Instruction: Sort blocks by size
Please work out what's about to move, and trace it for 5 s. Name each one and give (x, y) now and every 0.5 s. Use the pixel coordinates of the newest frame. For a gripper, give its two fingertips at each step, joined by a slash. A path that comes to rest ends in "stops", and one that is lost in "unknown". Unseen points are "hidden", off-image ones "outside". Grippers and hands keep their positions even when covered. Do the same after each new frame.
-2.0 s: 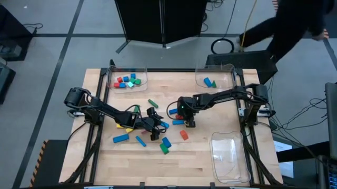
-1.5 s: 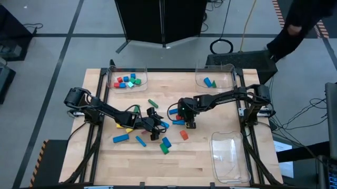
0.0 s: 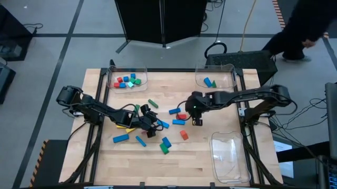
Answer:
red block: (181, 117) (180, 117) (177, 119) (175, 121) (175, 123) hidden hidden hidden hidden hidden (212, 75)
long blue block: (179, 122) (179, 122) (179, 123) (177, 126) (176, 128) (175, 130) (175, 133) stops
robot's right gripper: (189, 114)/(189, 110) (183, 114)/(184, 110) (180, 120)/(180, 112) (177, 125)/(176, 118) (173, 127)/(172, 120) (172, 128)/(171, 121) (173, 125)/(173, 120) (178, 119)/(177, 115) (191, 98)/(192, 94) (206, 74)/(209, 71) (207, 74)/(210, 71)

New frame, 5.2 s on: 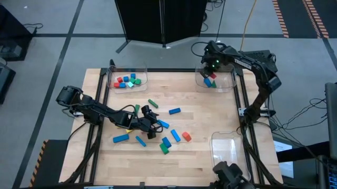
red block: (212, 75) (207, 80) (210, 87) (211, 87) hidden (211, 87) stops
robot's left gripper: (159, 115)/(162, 126) (159, 115)/(162, 126) (159, 115)/(162, 126) (160, 117)/(161, 128) (160, 122)/(160, 133) stops
robot's right gripper: (206, 74)/(209, 71) (205, 74)/(208, 71) (205, 75)/(210, 72) (198, 87)/(201, 83) (185, 113)/(186, 108) (184, 128)/(186, 122) (185, 133)/(187, 128) (183, 133)/(185, 128) (185, 131)/(188, 126) (186, 135)/(190, 127) (185, 135)/(191, 126)

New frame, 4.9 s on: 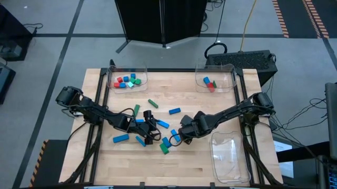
orange block: hidden hidden hidden hidden hidden (193, 105) hidden hidden hidden (219, 80) (219, 82)
robot's right gripper: (186, 132)/(193, 123) (184, 141)/(190, 132) (186, 139)/(189, 133) (189, 135)/(190, 131) (190, 131)/(189, 127) (193, 114)/(194, 109) (202, 97)/(204, 93) (207, 86)/(210, 83) (216, 78)/(220, 77) stops

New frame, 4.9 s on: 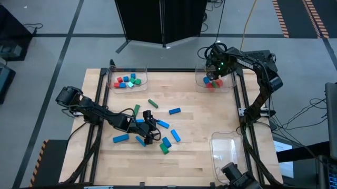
thick blue block: (166, 142) (166, 142) (166, 142) (166, 142) (167, 142) (168, 142) (169, 143) (171, 143) (173, 141) (174, 138) (175, 134)
robot's left gripper: (160, 122)/(160, 133) (160, 122)/(160, 133) (160, 122)/(160, 133) (162, 128)/(161, 139) (166, 135)/(162, 146) (170, 137)/(166, 146) (169, 139)/(166, 145) (170, 138)/(168, 144) (171, 139)/(168, 145) (172, 138)/(170, 141) (175, 130)/(174, 135)
robot's right gripper: (215, 80)/(221, 77) (214, 78)/(219, 75) (205, 89)/(210, 84) (190, 104)/(193, 97) (190, 121)/(193, 114) (189, 126)/(191, 119) (189, 124)/(191, 116) (189, 128)/(191, 121) (188, 130)/(191, 123) (188, 132)/(190, 125) (181, 140)/(182, 132)

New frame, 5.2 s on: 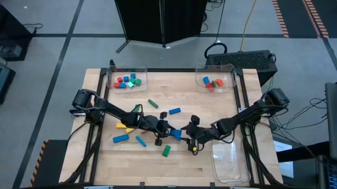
thick blue block: (176, 133) (177, 132) (177, 132) (187, 119) (199, 102) hidden hidden (211, 79) stops
robot's left gripper: (175, 130)/(174, 134) (176, 129)/(176, 134) (176, 129)/(176, 134) (174, 126)/(174, 135) (171, 124)/(170, 134) (170, 122)/(170, 132) (169, 123)/(169, 133) (168, 122)/(168, 132) (167, 127)/(166, 137) (164, 141)/(161, 151) (163, 143)/(160, 153)
robot's right gripper: (179, 137)/(180, 129) (178, 135)/(179, 128) (178, 134)/(179, 129) (181, 129)/(183, 125) (198, 104)/(201, 101) (211, 85)/(214, 83) (211, 75)/(215, 73) (212, 74)/(217, 72) (212, 75)/(217, 72) (209, 79)/(214, 75) (195, 112)/(197, 107)

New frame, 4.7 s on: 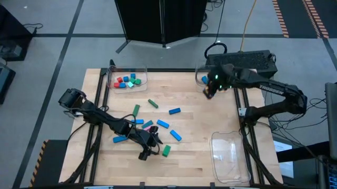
green rectangular block: (166, 151) (166, 151) (166, 151) (166, 151) (166, 151) (166, 152) (166, 149) (163, 142) (162, 136) stops
robot's left gripper: (163, 144)/(159, 154) (161, 142)/(160, 152) (160, 143)/(159, 153) (161, 144)/(160, 154) (160, 147)/(159, 157) (159, 147)/(158, 156) (159, 147)/(158, 156) (159, 145)/(159, 154) (156, 134)/(158, 143) (159, 132)/(162, 141) (159, 133)/(161, 138)
robot's right gripper: (205, 89)/(210, 85) (188, 124)/(189, 121) (179, 139)/(179, 139) (174, 151)/(174, 151) (167, 156)/(167, 156) (168, 151)/(168, 151) (168, 156)/(168, 156) (160, 143)/(160, 143) (162, 140)/(162, 140) (165, 138)/(165, 138) (166, 138)/(166, 138)

